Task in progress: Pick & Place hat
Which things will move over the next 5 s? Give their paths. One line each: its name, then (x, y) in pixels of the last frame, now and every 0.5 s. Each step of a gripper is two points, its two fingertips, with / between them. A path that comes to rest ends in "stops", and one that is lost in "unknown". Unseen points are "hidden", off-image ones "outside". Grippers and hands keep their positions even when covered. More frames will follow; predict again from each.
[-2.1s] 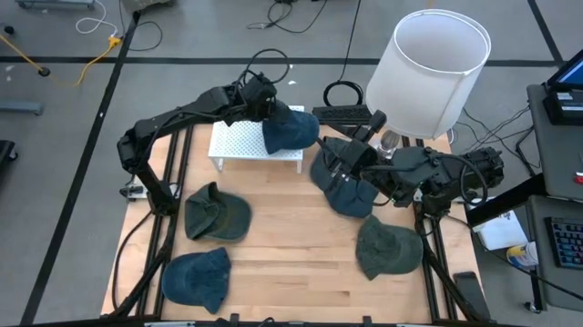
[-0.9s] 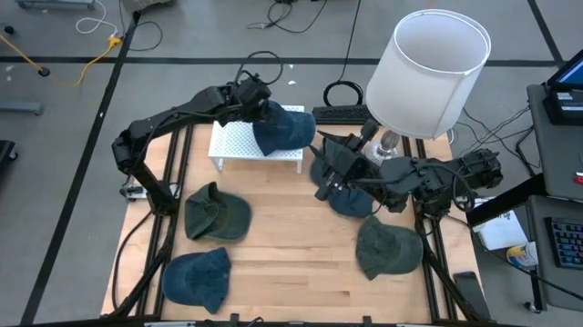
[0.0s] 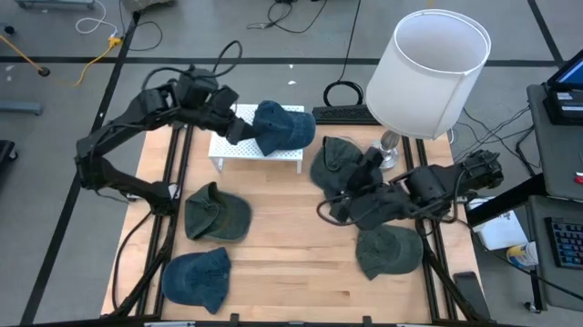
navy cotton cap: (353, 188) (353, 188) (353, 188) (353, 188) (353, 188) (350, 186) (347, 185) (340, 183) (331, 185) stops
robot's left gripper: (254, 129)/(260, 135) (247, 144)/(252, 151) stops
robot's right gripper: (324, 182)/(336, 163) (335, 204)/(347, 192) (349, 197)/(365, 194) (371, 184)/(386, 185) (375, 183)/(387, 189) (373, 184)/(383, 190) (366, 181)/(374, 186) (360, 178)/(367, 181) (349, 187)/(354, 185) (347, 185)/(347, 185) (356, 188)/(356, 188)

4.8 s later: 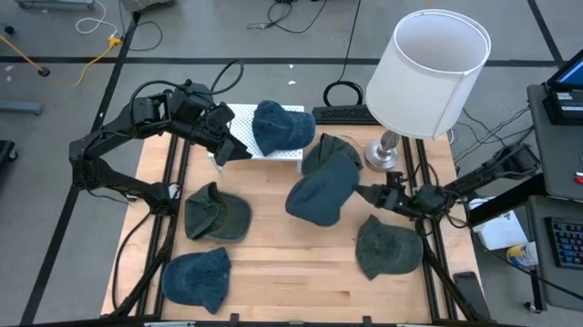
navy cotton cap: (322, 191) (332, 177) (321, 175) (303, 183) (307, 165) (286, 163) (273, 163) (264, 162) (258, 166) (255, 176) (229, 158)
robot's left gripper: (247, 148)/(252, 156) (247, 147)/(252, 154) (247, 148)/(252, 155) (245, 154)/(240, 163) (204, 149)/(183, 166) (219, 158)/(198, 178) (214, 170)/(187, 190) (212, 165)/(198, 176) (203, 166)/(202, 167) (203, 154)/(203, 154) (207, 138)/(207, 138)
robot's right gripper: (353, 186)/(353, 186) (362, 187)/(362, 187) (342, 201)/(342, 201) (342, 221)/(342, 221) (352, 213)/(352, 213) (331, 208)/(331, 208) (325, 210)/(325, 210) (323, 212)/(323, 212) (310, 216)/(311, 212) (305, 216)/(309, 205) (314, 234)/(318, 224)

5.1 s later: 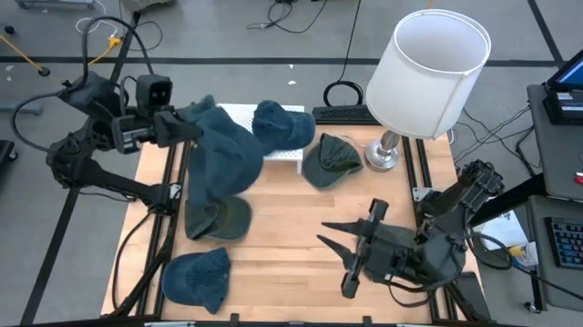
navy cotton cap: (221, 152) (244, 140) (264, 122) (272, 92) (283, 88) (285, 81) (288, 87) (289, 104) (290, 116) (285, 118) (283, 120)
robot's left gripper: (204, 130)/(203, 130) (213, 117)/(213, 117) (254, 104)/(254, 104) (267, 74)/(267, 74) (284, 59)/(284, 59) (284, 52)/(284, 52) (284, 59)/(284, 59) (284, 82)/(284, 82) (285, 94)/(285, 94) (277, 95)/(277, 95) (272, 103)/(272, 103)
robot's right gripper: (317, 233)/(321, 223) (317, 229)/(322, 219) (317, 228)/(321, 218) (316, 223)/(320, 214) (312, 214)/(317, 204) (315, 208)/(320, 199) (318, 205)/(323, 196) (318, 201)/(323, 192) (318, 201)/(323, 193) (317, 202)/(322, 193) (310, 202)/(315, 193)

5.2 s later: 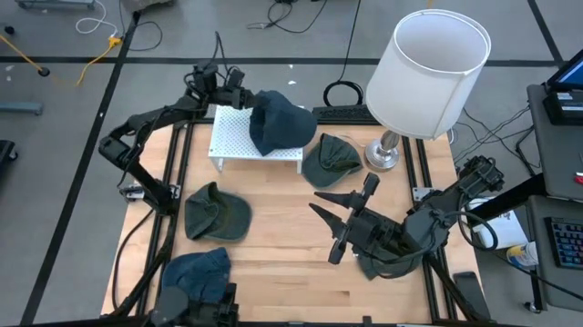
robot's left gripper: (269, 103)/(269, 103) (262, 112)/(262, 112) (260, 113)/(260, 113) (253, 114)/(255, 112) (245, 109)/(249, 106) (225, 115)/(231, 115) (212, 142)/(217, 145) (197, 179)/(204, 185) (202, 195)/(211, 205) (203, 229)/(211, 243) (182, 270)/(195, 282)
robot's right gripper: (310, 202)/(314, 193) (309, 204)/(313, 195) (309, 206)/(313, 197) (308, 209)/(311, 199) (307, 211)/(311, 201) (304, 217)/(307, 207) (302, 222)/(305, 211) (302, 225)/(304, 215) (308, 255)/(308, 245) (318, 275)/(317, 264) (324, 284)/(323, 273)

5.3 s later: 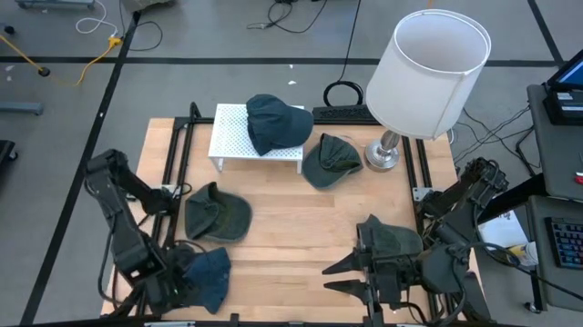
blue corduroy cap: (198, 279) (198, 279) (198, 279) (202, 273) (214, 259) (226, 245) (216, 239) (188, 244) (200, 238) (231, 221) (244, 206)
robot's left gripper: (173, 280)/(187, 291) (179, 274)/(192, 282) (182, 269)/(193, 275) (188, 271)/(193, 275) (203, 267)/(203, 267) (219, 241)/(219, 241) (209, 218)/(209, 218) (181, 226)/(181, 226) (212, 217)/(212, 217) (259, 198)/(259, 198) (275, 190)/(275, 190)
robot's right gripper: (324, 284)/(322, 273) (324, 283)/(322, 273) (323, 284)/(321, 274) (318, 288)/(317, 279) (321, 293)/(320, 283) (324, 279)/(325, 268) (303, 253)/(305, 235) (290, 221)/(294, 207) (284, 211)/(286, 193) (301, 212)/(296, 192) (322, 222)/(321, 218)

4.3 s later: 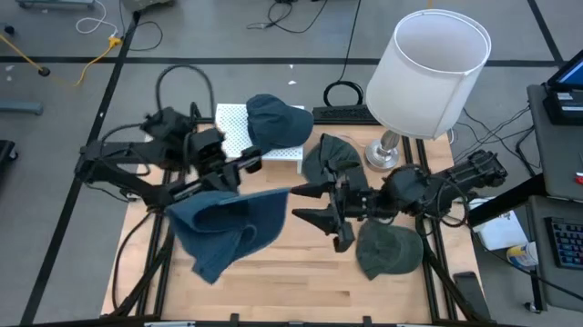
blue corduroy cap: (226, 227) (239, 212) (252, 197) (257, 199) (261, 205) (272, 209) (295, 211) (313, 209) (304, 192) (296, 174) (292, 165)
robot's left gripper: (239, 204)/(239, 204) (273, 191)/(273, 191) (277, 188)/(277, 188) (277, 188)/(277, 188) (282, 192)/(282, 192) (279, 193)/(277, 194) (276, 197)/(261, 199) (272, 188)/(264, 189) (250, 158)/(246, 159) (244, 154)/(245, 150) (271, 140)/(269, 134)
robot's right gripper: (293, 209)/(290, 190) (320, 221)/(314, 205) (313, 213)/(311, 204) (317, 237)/(310, 215) (316, 224)/(311, 206) (315, 212)/(315, 212) (354, 206)/(354, 205) (359, 207)/(359, 207) (350, 208)/(350, 208) (333, 183)/(333, 183) (331, 173)/(331, 173)

